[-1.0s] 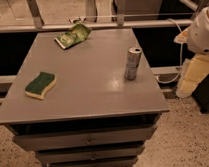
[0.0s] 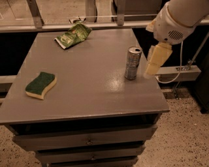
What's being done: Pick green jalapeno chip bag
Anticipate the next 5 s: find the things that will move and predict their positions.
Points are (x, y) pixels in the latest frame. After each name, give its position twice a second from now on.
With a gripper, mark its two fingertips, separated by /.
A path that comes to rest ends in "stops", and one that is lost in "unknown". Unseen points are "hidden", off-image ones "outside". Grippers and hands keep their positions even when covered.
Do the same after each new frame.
robot gripper with yellow fingers: (148, 77)/(146, 72) (124, 63)/(124, 59) (100, 50)/(100, 46) (93, 49)/(94, 45) (86, 49)/(87, 45) (75, 46)/(77, 42) (68, 44)/(70, 39) (67, 43)/(68, 38) (69, 43)/(69, 38) (72, 40)/(71, 36) (76, 35)/(75, 34)

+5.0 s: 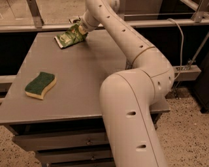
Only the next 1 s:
robot gripper with yellow fingers: (76, 35)/(75, 34) (77, 31)/(76, 30) (78, 26)/(77, 24)

